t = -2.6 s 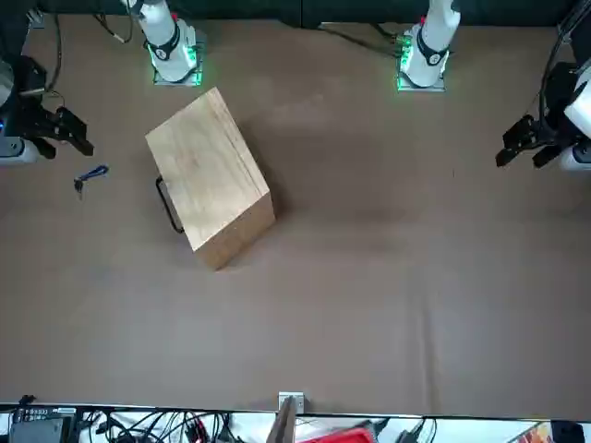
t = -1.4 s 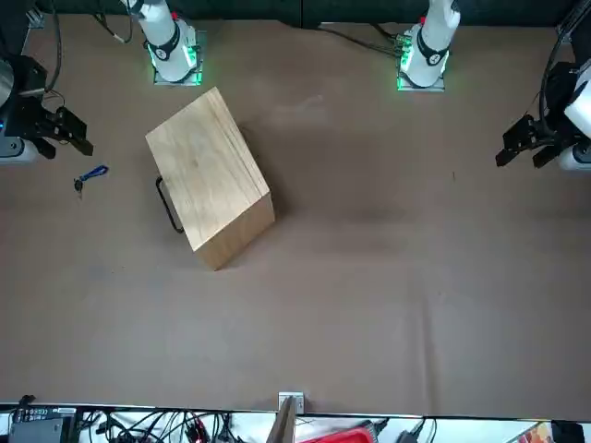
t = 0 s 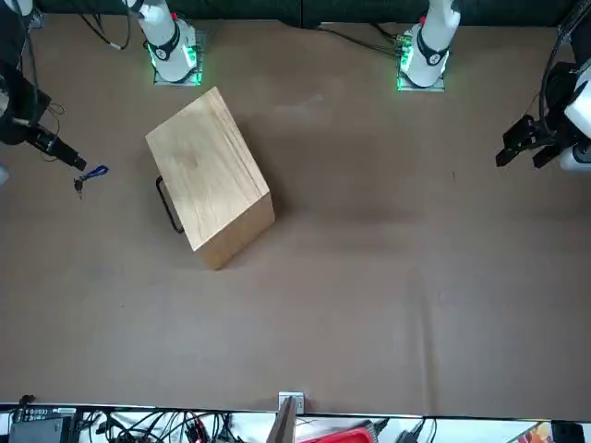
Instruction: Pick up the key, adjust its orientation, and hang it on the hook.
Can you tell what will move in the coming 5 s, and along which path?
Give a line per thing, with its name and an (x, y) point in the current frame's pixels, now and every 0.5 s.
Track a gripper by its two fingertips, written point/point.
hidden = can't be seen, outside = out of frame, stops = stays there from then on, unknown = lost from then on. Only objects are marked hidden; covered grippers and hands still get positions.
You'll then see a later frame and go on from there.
left gripper: (83, 167)/(76, 163) (67, 151)/(62, 162) (51, 136)/(49, 160) (35, 120)/(35, 158) (50, 128)/(50, 162) (66, 135)/(66, 166) (81, 143)/(81, 170) (92, 151)/(93, 176) (101, 156)/(103, 182) (102, 158)/(104, 183) (103, 163)/(104, 181)

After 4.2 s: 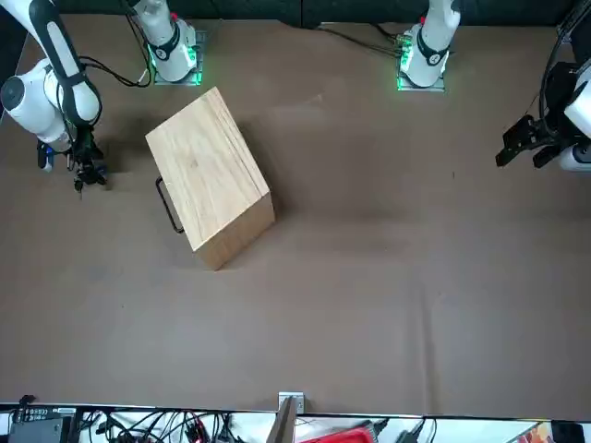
key with blue lanyard: (89, 179) (89, 179) (89, 179) (89, 180) (88, 185) (78, 186) (68, 190) (66, 197) (82, 215) (104, 239) (125, 254)
left gripper: (102, 157)/(103, 183) (102, 158)/(104, 183) (103, 166)/(104, 180) (105, 172)/(104, 179) (105, 176)/(104, 181) (96, 177)/(94, 183) (87, 176)/(85, 182) (85, 179)/(82, 185) (98, 194)/(96, 200) (113, 213)/(112, 221) (126, 223)/(126, 232)

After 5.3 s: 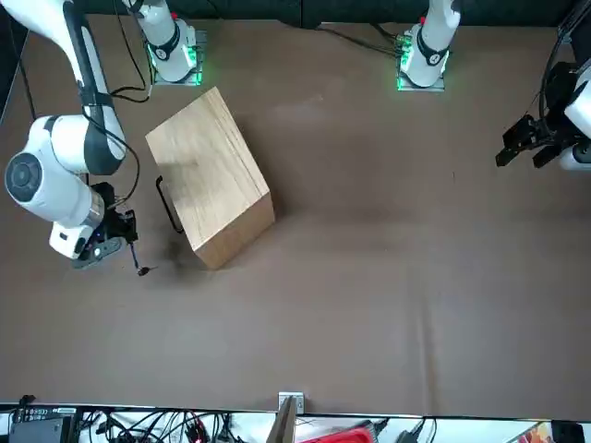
key with blue lanyard: (139, 260) (157, 261) (166, 261) (174, 259) (177, 258) (181, 257) (184, 256) (185, 254) stops
left gripper: (134, 232)/(133, 240) (149, 240)/(145, 247) (155, 245)/(151, 253) (162, 244)/(157, 253) (164, 243)/(160, 253) (168, 242)/(163, 252) (170, 241)/(165, 251) (171, 239)/(167, 249) stops

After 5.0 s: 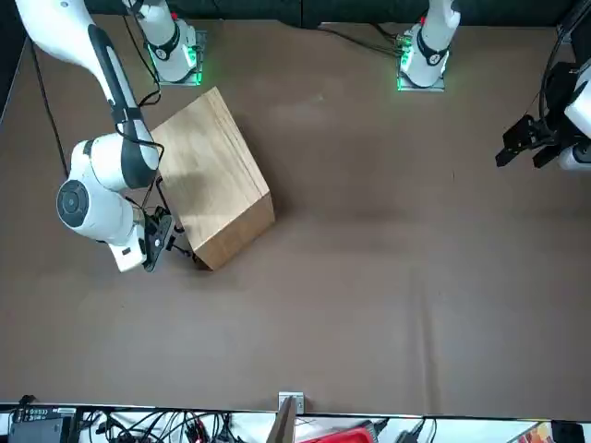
left gripper: (175, 238)/(170, 248) (178, 231)/(165, 257) (162, 234)/(151, 268) (143, 238)/(128, 271) (129, 225)/(107, 253) (117, 205)/(90, 225) (108, 184)/(77, 194) (99, 173)/(66, 177) (95, 171)/(60, 172) stops

